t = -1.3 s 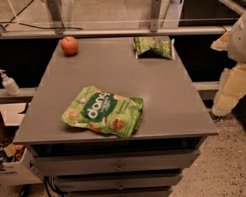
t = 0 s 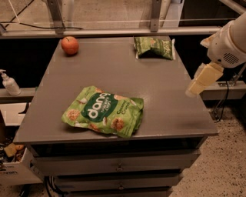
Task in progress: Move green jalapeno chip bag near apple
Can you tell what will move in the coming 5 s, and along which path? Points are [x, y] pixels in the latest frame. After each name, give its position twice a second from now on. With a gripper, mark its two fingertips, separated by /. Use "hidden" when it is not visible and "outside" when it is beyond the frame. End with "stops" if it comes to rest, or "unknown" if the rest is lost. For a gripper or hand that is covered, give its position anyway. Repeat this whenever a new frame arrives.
green jalapeno chip bag: [154, 48] [154, 48] [154, 48] [154, 48] [154, 48] [154, 48] [154, 48] [153, 48] [152, 47] [140, 44] [127, 43]
robot gripper: [189, 94]/[201, 43] [183, 86]/[199, 40] [178, 81]/[197, 37] [171, 74]/[192, 34] [160, 65]/[182, 32] [150, 62]/[172, 33] [143, 61]/[161, 37] [144, 57]/[155, 41] [148, 49]/[150, 45] [140, 44]/[143, 40] [129, 42]/[132, 38]

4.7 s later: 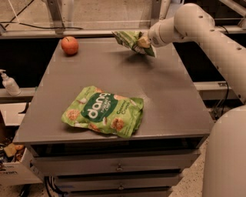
green jalapeno chip bag: [136, 43] [123, 43] [110, 43] [104, 45] [101, 48] [100, 50] stops
robot gripper: [138, 42]/[140, 38] [125, 42]/[127, 38] [112, 42]/[115, 38] [106, 44]/[109, 40] [103, 48]/[105, 43] [101, 49]/[104, 44] [100, 50]/[103, 45] [99, 53]/[103, 44] [98, 61]/[107, 41] [102, 66]/[115, 35] [118, 65]/[134, 34]

